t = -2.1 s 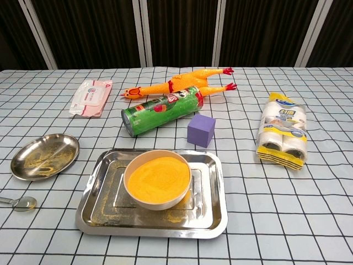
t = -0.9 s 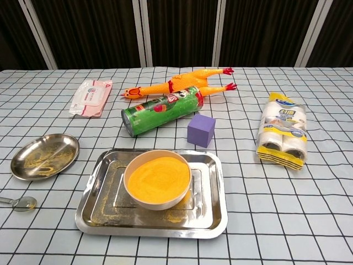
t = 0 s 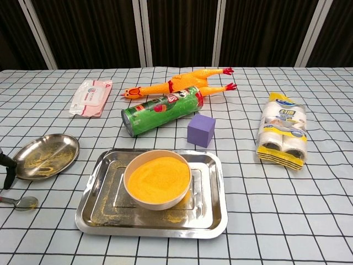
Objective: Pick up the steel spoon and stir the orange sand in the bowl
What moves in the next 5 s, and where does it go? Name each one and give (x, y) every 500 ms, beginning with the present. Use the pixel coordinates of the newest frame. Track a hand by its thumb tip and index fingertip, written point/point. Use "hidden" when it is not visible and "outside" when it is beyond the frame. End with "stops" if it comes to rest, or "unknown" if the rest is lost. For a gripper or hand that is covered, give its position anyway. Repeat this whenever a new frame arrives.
steel spoon: (12, 202) (13, 202) (14, 203) (14, 202) (16, 199) (33, 168) (73, 139) (133, 148) (151, 164) (149, 170) (149, 169)
left five-fingered robot hand: (0, 198)/(6, 188) (0, 199)/(7, 190) (0, 201)/(7, 192) (0, 202)/(6, 194) (3, 200)/(7, 194) (21, 168)/(25, 163) (62, 137)/(66, 132) (119, 144)/(122, 140) (139, 156)/(144, 148) (131, 160)/(140, 145) (124, 157)/(133, 139)

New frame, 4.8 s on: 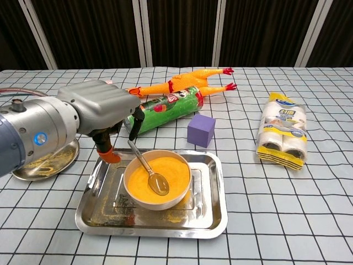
steel spoon: (149, 169) (149, 169) (150, 169) (151, 168) (149, 168) (149, 168) (151, 167) (152, 167) (152, 166) (155, 164) (153, 157)
left five-fingered robot hand: (120, 160)/(131, 140) (129, 152)/(136, 137) (134, 153)/(139, 142) (138, 153)/(141, 147) (138, 151)/(138, 149) (139, 151)/(141, 145) (140, 151)/(144, 145) (141, 152)/(146, 146) (141, 152)/(145, 146) (141, 151)/(143, 147) (137, 145)/(140, 140)

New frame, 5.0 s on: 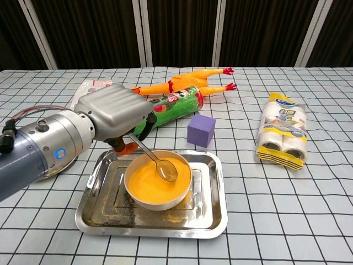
steel spoon: (153, 157) (143, 143) (151, 139) (159, 136) (161, 138) (161, 144) (155, 147) (153, 135) (160, 136) (165, 146) (157, 145)
left five-fingered robot hand: (137, 145)/(140, 140) (129, 127)/(131, 124) (145, 112)/(149, 109) (157, 115)/(162, 112) (158, 117)/(163, 113) (157, 123)/(162, 119) (149, 123)/(154, 120) (149, 112)/(154, 109) (157, 115)/(162, 112) (162, 124)/(167, 120) (153, 120)/(158, 117)

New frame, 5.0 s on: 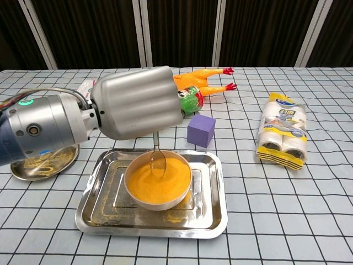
steel spoon: (157, 145) (159, 146) (159, 153) (157, 143) (160, 147) (161, 155) (154, 144) (151, 135) (155, 140) (159, 152) (162, 152)
left five-fingered robot hand: (153, 120)/(158, 117) (154, 122)/(159, 119) (155, 130)/(160, 127) (152, 120)/(157, 117) (155, 124)/(160, 120) (157, 132)/(161, 129) (148, 122)/(153, 119) (146, 113)/(151, 110) (153, 119)/(158, 116) (158, 132)/(163, 129) (160, 130)/(165, 127)

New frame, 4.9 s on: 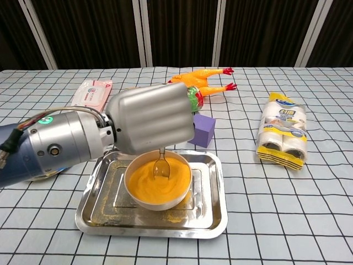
steel spoon: (162, 153) (159, 147) (151, 139) (153, 139) (152, 147) (159, 151) (159, 130) (130, 111) (61, 116) (24, 143) (26, 152)
left five-fingered robot hand: (161, 132)/(165, 129) (157, 124)/(162, 121) (151, 118)/(156, 114) (153, 118)/(158, 115) (152, 128)/(157, 124) (160, 133)/(165, 130) (159, 112)/(162, 107) (122, 95)/(125, 89) (43, 105)/(45, 100) (5, 138)/(7, 133) (10, 149)/(12, 144)

